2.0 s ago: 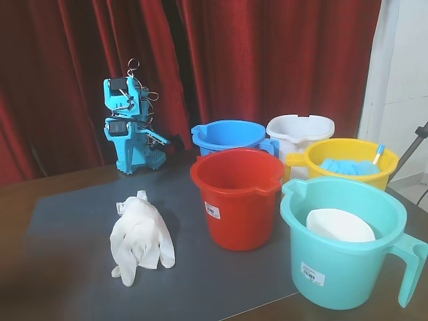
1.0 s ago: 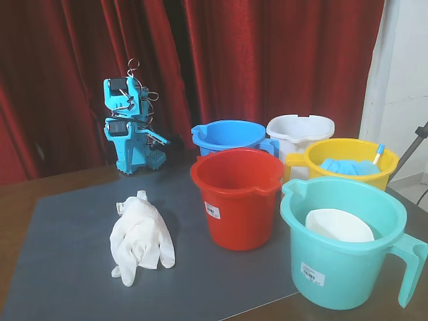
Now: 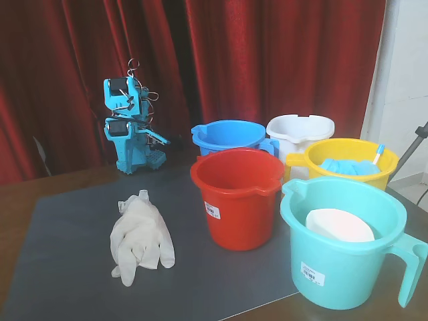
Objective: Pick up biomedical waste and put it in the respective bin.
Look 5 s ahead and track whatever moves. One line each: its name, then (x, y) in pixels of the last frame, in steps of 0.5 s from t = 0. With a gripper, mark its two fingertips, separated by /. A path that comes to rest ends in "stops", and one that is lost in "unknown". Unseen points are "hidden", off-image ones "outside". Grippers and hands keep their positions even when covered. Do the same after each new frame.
gripper: (129, 172)/(129, 172) (114, 162)/(102, 154) (140, 185)/(121, 189) (162, 174)/(111, 187) (149, 212)/(96, 227) (142, 227)/(95, 250) (139, 205)/(105, 226) (145, 207)/(115, 230) (147, 228)/(123, 245) (143, 243)/(142, 244) (141, 238)/(140, 238)

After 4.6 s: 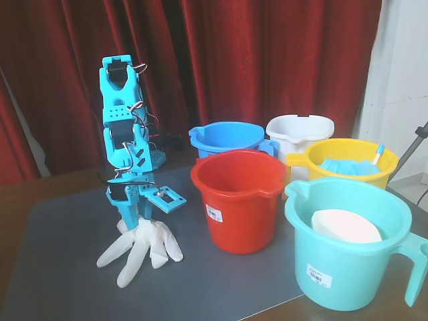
white latex glove: (142, 241) (131, 239) (162, 148) (217, 133) (230, 149) hidden hidden hidden hidden hidden hidden
gripper: (142, 246)/(141, 247) (137, 230)/(136, 230) (149, 141)/(148, 141) (224, 123)/(223, 124) (240, 143)/(239, 143) (241, 145)/(220, 154) (170, 57)/(169, 57) (122, 103)/(122, 103) (132, 168)/(132, 168) (136, 172)/(136, 172) (136, 171)/(136, 171)

